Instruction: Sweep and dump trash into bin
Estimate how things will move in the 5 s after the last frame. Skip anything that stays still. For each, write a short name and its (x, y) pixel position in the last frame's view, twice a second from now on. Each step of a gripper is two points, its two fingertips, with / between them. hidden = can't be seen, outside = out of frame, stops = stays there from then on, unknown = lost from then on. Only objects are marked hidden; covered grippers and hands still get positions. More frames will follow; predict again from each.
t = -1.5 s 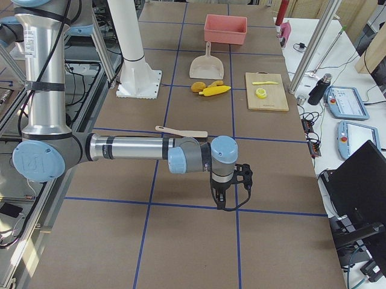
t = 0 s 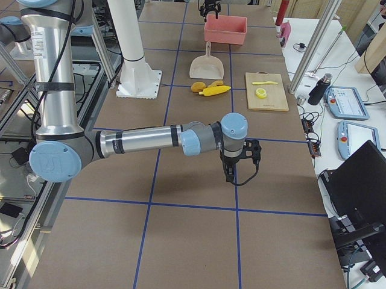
beige hand brush with black bristles: hidden hidden (185, 134) (185, 134) (185, 134) (185, 134) (185, 134) (192, 127) (202, 118) (212, 109) (212, 101)
robot's left gripper: (216, 21)/(205, 24) (217, 32)/(206, 33) (218, 37)/(207, 38) (217, 37)/(205, 38) (217, 40)/(205, 40) (215, 47)/(203, 47) (213, 51)/(201, 50) stops
robot's right gripper: (228, 159)/(228, 178) (219, 134)/(217, 151) (196, 126)/(194, 141) (180, 125)/(177, 138) (171, 127)/(169, 140) (169, 127)/(167, 140) (170, 129)/(168, 138) (170, 132)/(169, 136) (176, 126)/(175, 130) (194, 110)/(194, 113) (199, 99)/(199, 101)

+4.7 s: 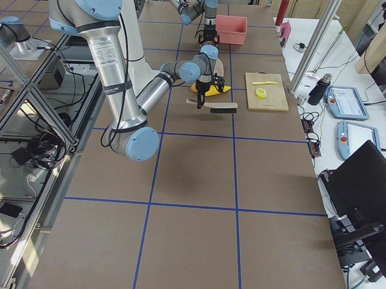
beige hand brush with black bristles: (215, 107) (211, 98) (208, 93) (205, 94) (206, 91) (207, 89) (206, 85) (206, 82) (206, 78) (209, 73) (211, 69)
yellow corn cob: (215, 90) (215, 90) (215, 90) (215, 90) (216, 89) (216, 87) (215, 83) (215, 80) (214, 78) (212, 78) (209, 78)
yellow-brown potato: (198, 87) (198, 87) (198, 87) (198, 87) (198, 86) (198, 84) (196, 82) (195, 80) (194, 78) stops
tan ginger root: (216, 84) (216, 84) (216, 84) (216, 84) (216, 83) (216, 82) (215, 79) (215, 76) (215, 74) stops
robot's right gripper: (198, 106)/(198, 109) (198, 95)/(198, 98) (192, 94)/(193, 96) (190, 94)/(190, 96) (192, 94)/(192, 96) (193, 88)/(194, 91) (194, 87)/(194, 89) (193, 84)/(193, 86) (192, 76)/(192, 79) (194, 66)/(193, 69) (195, 59)/(194, 62)

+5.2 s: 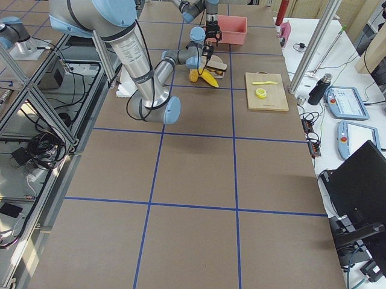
beige hand brush with black bristles: (212, 67) (210, 74) (208, 82) (207, 90) (206, 82) (205, 75) (205, 68) (206, 65) (199, 69) (191, 73) (183, 75)
yellow corn cob: (208, 78) (208, 78) (207, 78) (207, 78) (205, 72) (203, 67) stops
robot's right gripper: (196, 59)/(195, 62) (195, 64)/(194, 67) (190, 79)/(189, 82) (192, 88)/(192, 90) (192, 84)/(192, 86) (187, 73)/(187, 76) (187, 63)/(186, 66) (190, 59)/(190, 62) (189, 63)/(188, 66) (175, 66)/(173, 68) (167, 67)/(165, 69)

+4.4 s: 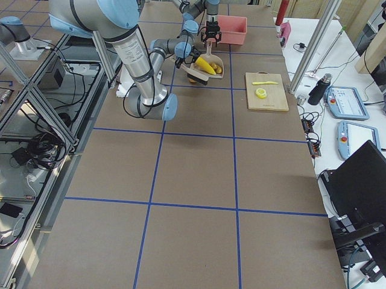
beige hand brush with black bristles: (193, 73) (185, 74) (181, 75) (186, 73) (191, 72) (195, 69) (197, 64) (200, 60) (203, 63) (205, 65) (204, 69)
yellow corn cob: (205, 66) (205, 65) (204, 65) (204, 65) (204, 65) (205, 64) (206, 63) (207, 63) (211, 65) (215, 67) (217, 67)
yellow-brown potato: (193, 76) (192, 76) (192, 75) (194, 74) (195, 72) (197, 70) (201, 67) (203, 68) (206, 71) (209, 74) (211, 75)
robot's right gripper: (179, 66)/(177, 68) (167, 67)/(165, 69) (167, 66)/(165, 68) (171, 66)/(169, 68) (177, 64)/(175, 67) (180, 61)/(179, 64) (182, 57)/(180, 60) (184, 51)/(183, 54) (187, 49)/(185, 52) (189, 55)/(188, 58) (187, 66)/(185, 70)

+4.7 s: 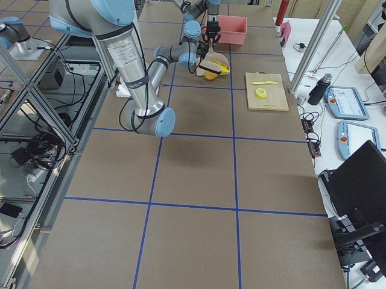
beige hand brush with black bristles: (206, 66) (203, 71) (199, 75) (196, 78) (194, 74) (194, 70) (194, 65) (193, 64) (200, 70) (209, 77) (215, 79)
robot's right gripper: (189, 57)/(188, 61) (186, 71)/(185, 74) (183, 75)/(182, 78) (182, 76)/(181, 78) (180, 71)/(180, 74) (180, 68)/(180, 71) (180, 63)/(179, 66) (178, 60)/(177, 63) (184, 69)/(184, 72) (194, 80)/(195, 83) (201, 82)/(201, 85)

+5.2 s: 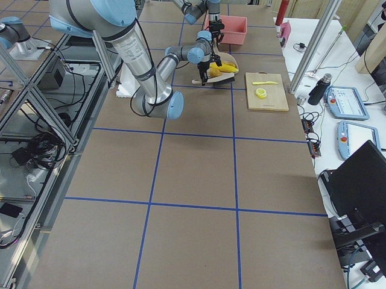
beige hand brush with black bristles: (217, 79) (213, 74) (210, 69) (208, 64) (206, 59) (206, 61) (210, 75) (213, 91) (213, 110) (209, 132) (205, 151)
beige dustpan: (221, 63) (221, 63) (221, 63) (221, 63) (222, 63) (222, 63) (223, 63) (227, 58) (233, 45) (232, 28) (231, 12)
yellow corn cob: (224, 68) (225, 68) (225, 68) (225, 67) (225, 67) (225, 67) (226, 67) (231, 62) (237, 50) (236, 32) (235, 17)
yellow-brown potato: (215, 72) (215, 70) (214, 68) (214, 67) (213, 68) (213, 68) (214, 68) (219, 64) (225, 52) (225, 34) (225, 19)
tan ginger root: (229, 64) (229, 64) (229, 64) (230, 64) (230, 65) (231, 65) (232, 64) (236, 60) (242, 47) (240, 30) (239, 14)
robot's left gripper: (214, 51)/(213, 51) (214, 51)/(213, 51) (214, 50)/(213, 50) (214, 50)/(213, 50) (214, 50)/(214, 50) (214, 50)/(214, 50) (215, 50)/(214, 50) (219, 45)/(219, 45) (226, 33)/(226, 33) (226, 15)/(226, 15) outside
robot's right gripper: (202, 83)/(203, 86) (201, 80)/(202, 83) (196, 71)/(196, 74) (192, 65)/(193, 68) (188, 55)/(188, 58) (191, 60)/(191, 63) (194, 76)/(194, 79) (195, 93)/(196, 96) (193, 113)/(193, 116) (186, 138)/(186, 143) (187, 150)/(187, 154)

